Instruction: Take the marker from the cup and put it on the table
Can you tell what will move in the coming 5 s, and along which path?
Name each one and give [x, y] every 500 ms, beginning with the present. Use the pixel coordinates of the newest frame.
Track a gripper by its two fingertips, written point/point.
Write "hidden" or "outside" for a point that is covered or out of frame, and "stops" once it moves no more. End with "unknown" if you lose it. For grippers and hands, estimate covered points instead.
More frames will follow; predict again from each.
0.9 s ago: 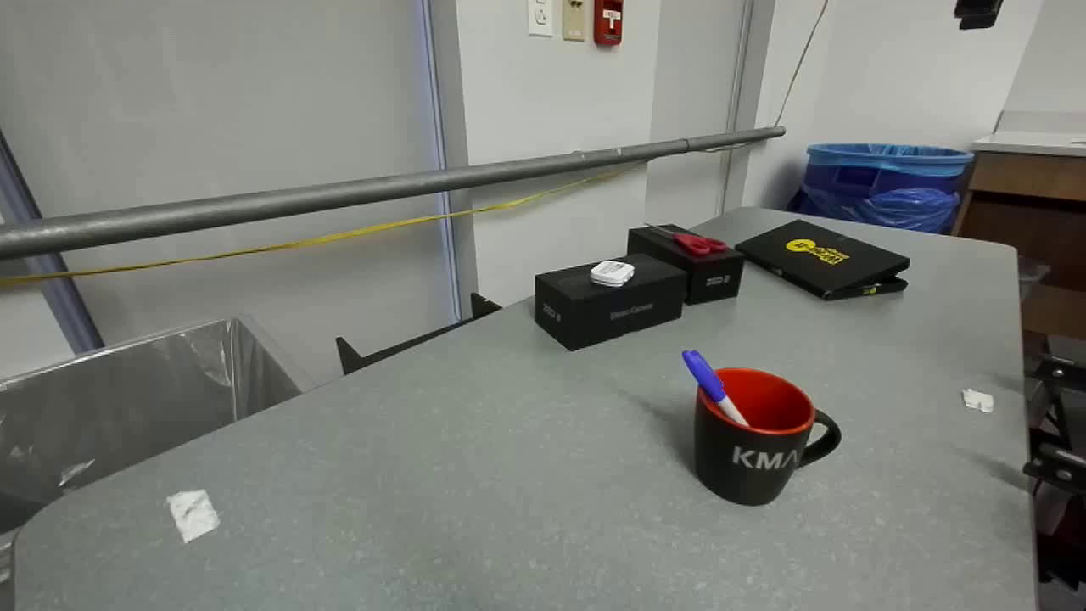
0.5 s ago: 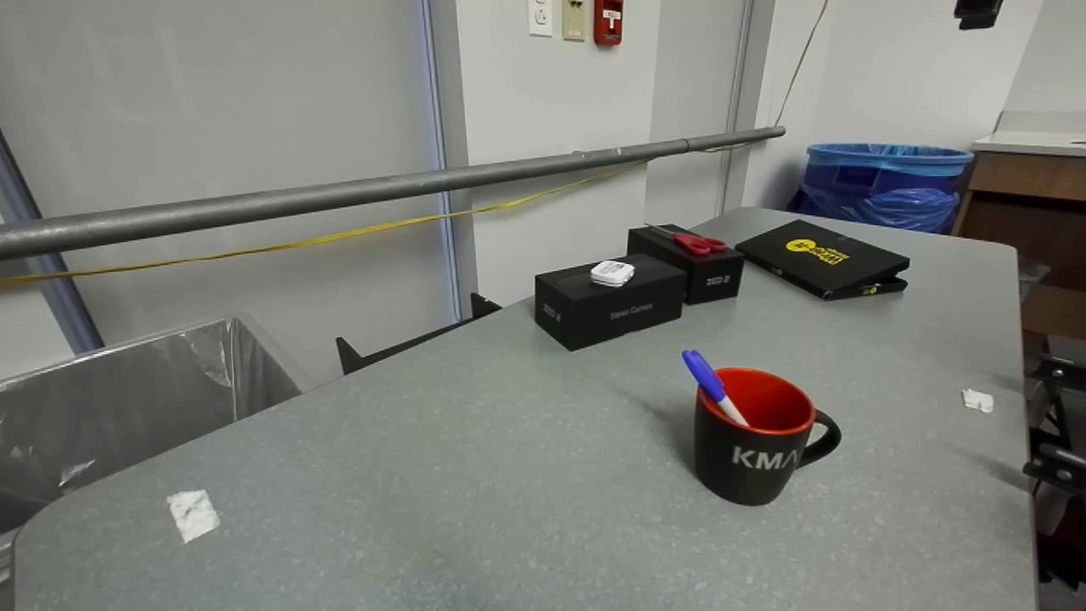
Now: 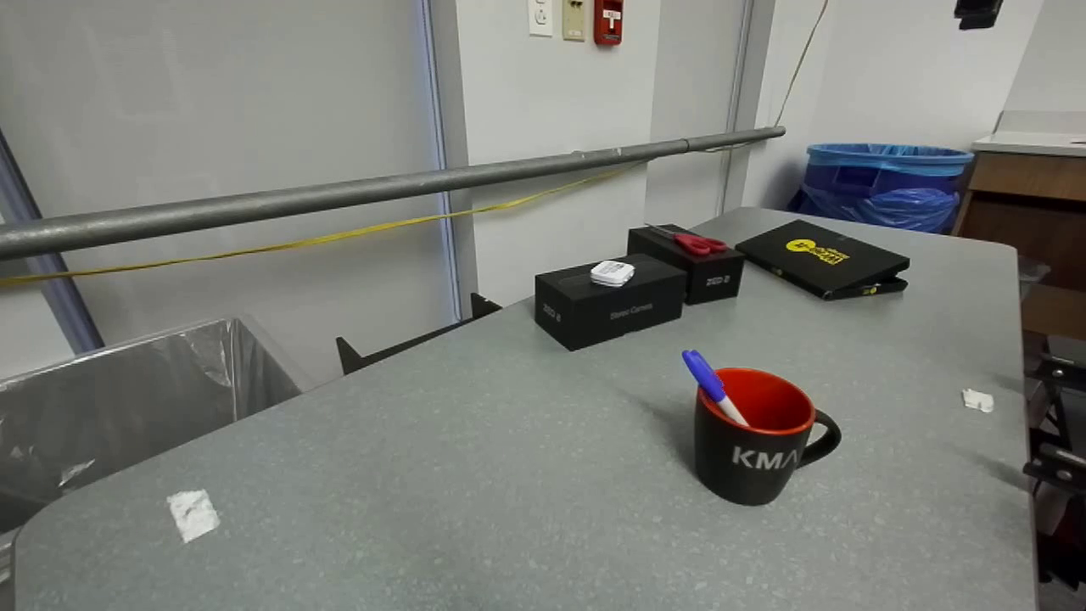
white marker with blue cap: [730, 409] [730, 409] [730, 409] [730, 409] [730, 409] [730, 409] [730, 409] [730, 409] [729, 409] [723, 395] [722, 330]
gripper: [977, 23]/[974, 13] [969, 22]/[965, 12] [878, 120]/[876, 122] [863, 170]/[867, 183] [835, 187]/[836, 203] [749, 268]/[746, 300] [713, 321]/[713, 366] [707, 350]/[711, 400] [691, 367]/[691, 385] [681, 361]/[681, 366] [685, 242]/[684, 244]

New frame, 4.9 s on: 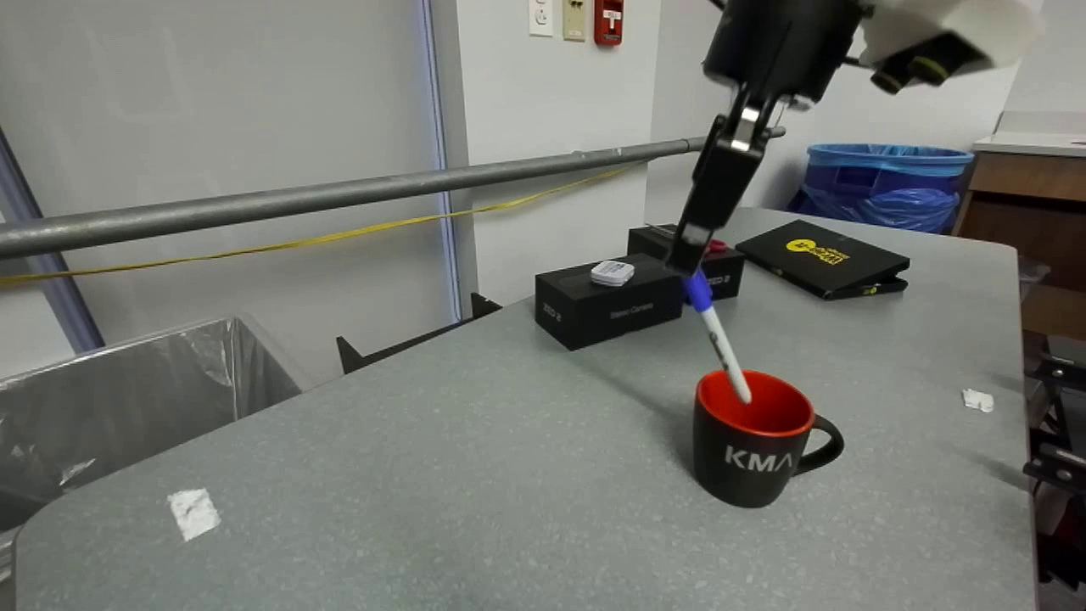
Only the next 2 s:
white marker with blue cap: [714, 329] [772, 333] [816, 348] [790, 370] [779, 395]
gripper: [678, 266]/[677, 269] [761, 191]/[760, 193] [779, 306]/[778, 309] [745, 333]/[742, 338] [726, 309]/[710, 331]

